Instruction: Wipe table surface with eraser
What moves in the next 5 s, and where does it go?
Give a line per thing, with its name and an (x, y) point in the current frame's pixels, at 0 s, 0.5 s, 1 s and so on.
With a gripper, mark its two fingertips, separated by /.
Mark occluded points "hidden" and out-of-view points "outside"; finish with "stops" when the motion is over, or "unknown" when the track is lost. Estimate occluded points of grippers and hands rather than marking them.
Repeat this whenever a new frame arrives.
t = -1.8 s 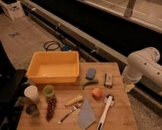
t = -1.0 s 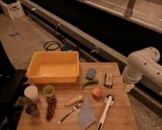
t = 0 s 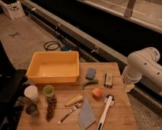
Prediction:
robot's right gripper: (126, 92)/(122, 77) (127, 91)/(122, 76) (127, 80)/(119, 66) (127, 79)/(119, 66) (123, 85)/(117, 73) (120, 90)/(114, 78) (120, 91)/(115, 79) (116, 91)/(112, 78) (114, 89)/(110, 75) stops

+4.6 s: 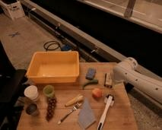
robot's right gripper: (114, 89)/(110, 75) (112, 87)/(110, 75) (113, 86)/(112, 74) (114, 83)/(110, 71) (113, 82)/(107, 70) (113, 81)/(104, 70) (114, 83)/(106, 73) (115, 83)/(106, 73) (113, 83)/(104, 74) (110, 84)/(100, 76) (107, 86)/(97, 78)

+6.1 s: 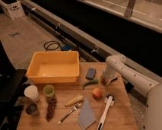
beige and black board eraser: (109, 79) (109, 81) (109, 82) (108, 82) (109, 83) (113, 83) (110, 82) (107, 81) (108, 80) (112, 79) (107, 77)
robot's right gripper: (103, 82)/(103, 81) (107, 79)/(106, 78) (103, 80)/(102, 79) (100, 81)/(99, 80) (101, 83)/(100, 83) (104, 80)/(104, 80) (102, 76)/(102, 75) (96, 78)/(96, 77) (101, 82)/(101, 81) (103, 78)/(103, 77) (100, 74)/(99, 74)

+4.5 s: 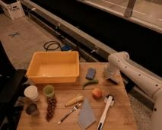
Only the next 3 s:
beige and black board eraser: (112, 79) (107, 77) (101, 78) (107, 80) (114, 80) (111, 78) (108, 77)
robot's right gripper: (103, 78)/(103, 77) (100, 74)/(99, 74) (95, 78)/(94, 78) (101, 83)/(100, 82) (106, 81)/(106, 80) (103, 76)/(102, 75) (100, 79)/(99, 78)

